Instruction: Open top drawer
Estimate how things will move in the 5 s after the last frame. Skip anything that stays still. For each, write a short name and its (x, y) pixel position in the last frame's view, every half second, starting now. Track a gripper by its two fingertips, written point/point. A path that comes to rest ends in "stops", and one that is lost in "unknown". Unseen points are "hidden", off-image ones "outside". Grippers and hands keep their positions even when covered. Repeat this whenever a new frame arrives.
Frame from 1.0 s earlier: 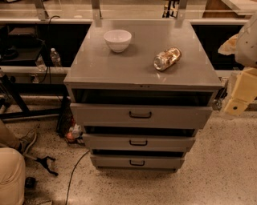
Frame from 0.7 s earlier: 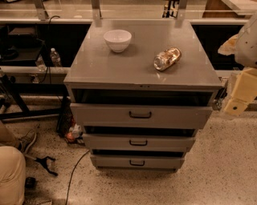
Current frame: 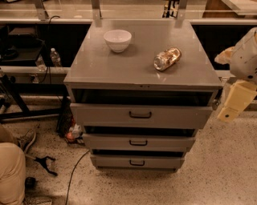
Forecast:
grey top drawer: (141, 109) (141, 109) (141, 109) (141, 109) (141, 109) (141, 109) (141, 109) (141, 110) (141, 114) (142, 117) (142, 120)
robot gripper with yellow fingers: (215, 60)/(218, 120) (206, 76)/(205, 131) (190, 93)/(186, 145) (188, 96)/(184, 145) (187, 100)/(183, 146) (185, 101)/(181, 145) (184, 97)/(179, 139) (181, 103)/(177, 129) (181, 114)/(180, 123) (183, 118)/(182, 126) (184, 123)/(184, 130)

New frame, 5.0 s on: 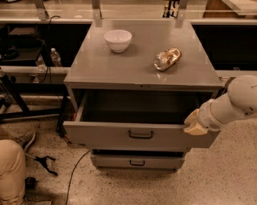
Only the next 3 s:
grey top drawer: (142, 120) (142, 126) (142, 127) (142, 127) (142, 127) (142, 129) (142, 129)
robot gripper with yellow fingers: (184, 123)/(184, 130) (186, 133)/(186, 138) (186, 135)/(186, 139) (185, 135)/(186, 139) (185, 135)/(186, 140) (191, 118)/(186, 156) (202, 108)/(195, 160)

